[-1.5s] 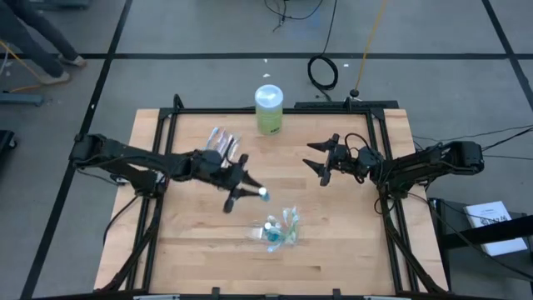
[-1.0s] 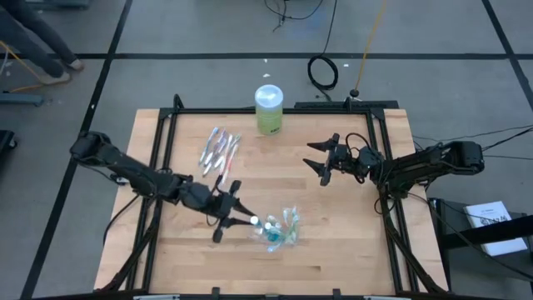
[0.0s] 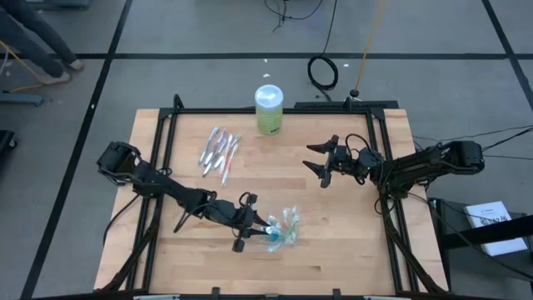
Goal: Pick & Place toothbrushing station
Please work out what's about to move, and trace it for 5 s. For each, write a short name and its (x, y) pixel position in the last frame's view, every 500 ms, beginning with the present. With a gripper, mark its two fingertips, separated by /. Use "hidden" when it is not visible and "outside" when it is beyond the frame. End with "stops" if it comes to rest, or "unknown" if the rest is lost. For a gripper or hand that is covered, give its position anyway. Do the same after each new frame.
robot's left gripper: (270, 228)/(269, 233) (271, 232)/(269, 237) (275, 234)/(274, 239) (276, 236)/(274, 242) (276, 232)/(272, 245) (264, 214)/(260, 229) (243, 186)/(243, 201) (225, 168)/(228, 181) (219, 155)/(224, 166) (200, 138)/(209, 144) (199, 142)/(208, 146)
robot's right gripper: (303, 160)/(306, 146) (303, 160)/(306, 146) (303, 160)/(306, 146) (302, 162)/(306, 148) (302, 162)/(305, 148) (303, 162)/(306, 148) (326, 159)/(329, 145) (329, 164)/(333, 151) (334, 164)/(338, 150) stops

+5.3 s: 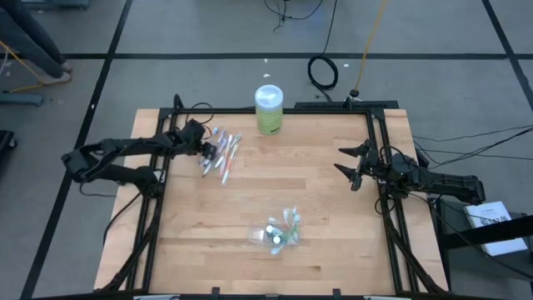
blue and white toothbrush: (208, 146) (208, 146) (210, 144) (221, 144) (232, 174) (243, 204) (252, 223) (261, 227) (265, 228) stops
robot's left gripper: (201, 145)/(210, 148) (199, 149)/(206, 152) (202, 147)/(203, 148) (222, 144)/(222, 144) (218, 183)/(218, 183) (237, 213)/(237, 213) (254, 227)/(254, 228) (267, 229)/(267, 230) (268, 223)/(267, 231) (266, 217)/(265, 229) (234, 163)/(240, 173)

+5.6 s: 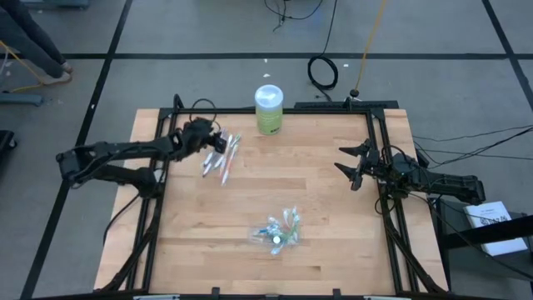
purple and white toothbrush: (215, 148) (215, 148) (214, 148) (214, 148) (212, 145) (212, 144) hidden (240, 199) (250, 216) (259, 219) (261, 225)
robot's left gripper: (214, 129)/(222, 133) (218, 130)/(225, 134) (217, 129)/(224, 133) (218, 132)/(225, 136) (221, 133)/(223, 133) (228, 123)/(229, 124) (244, 148)/(244, 150) (237, 200)/(237, 202) (253, 217)/(253, 218) (264, 216)/(264, 218) (266, 222)/(265, 224)

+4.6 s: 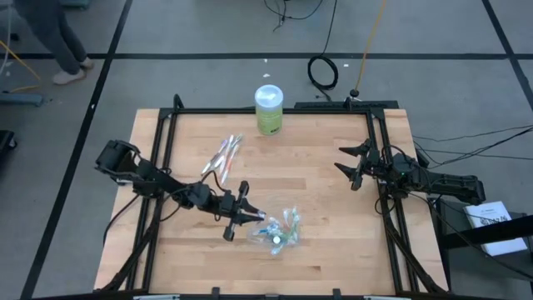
robot's left gripper: (264, 218)/(264, 219) (266, 223)/(266, 224) (268, 217)/(267, 221) (269, 206)/(268, 215) (266, 198)/(264, 214) (236, 150)/(244, 163) (222, 134)/(232, 141) (211, 140)/(221, 144) (216, 139)/(226, 143) (209, 141)/(219, 145) (214, 142)/(219, 144)

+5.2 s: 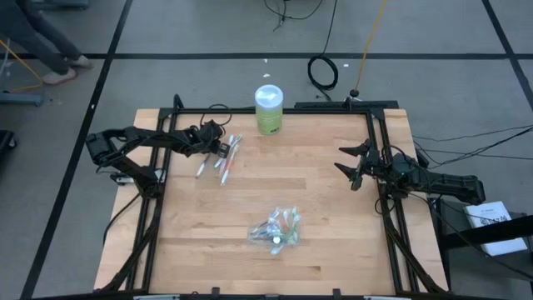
grey and white toothbrush: (207, 158) (225, 157) (242, 165) (249, 205) (254, 221) (265, 225) (267, 227) (266, 228) (266, 225) stops
robot's left gripper: (213, 144)/(216, 145) (221, 142)/(222, 143) (250, 166)/(250, 167) (253, 208)/(253, 210) (258, 220)/(257, 222) (271, 224)/(270, 226) (273, 228)/(272, 230) (270, 233)/(270, 235) (270, 228)/(270, 230) (271, 215)/(272, 222) (269, 218)/(270, 226)

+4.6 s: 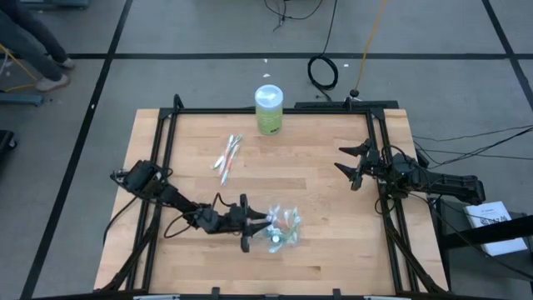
light blue and white toothbrush: (227, 155) (227, 155) (227, 155) (227, 155) (227, 155) (226, 155) (225, 156) (223, 158) (219, 156) (219, 153) (242, 156)
robot's left gripper: (271, 217)/(271, 223) (268, 216)/(270, 226) (260, 200)/(264, 220) (223, 135)/(237, 145) (219, 126)/(231, 132) (223, 133)/(234, 138) (220, 137)/(231, 142) (222, 141)/(229, 144) (225, 143)/(227, 144) (228, 136)/(228, 136) (247, 143)/(247, 143)

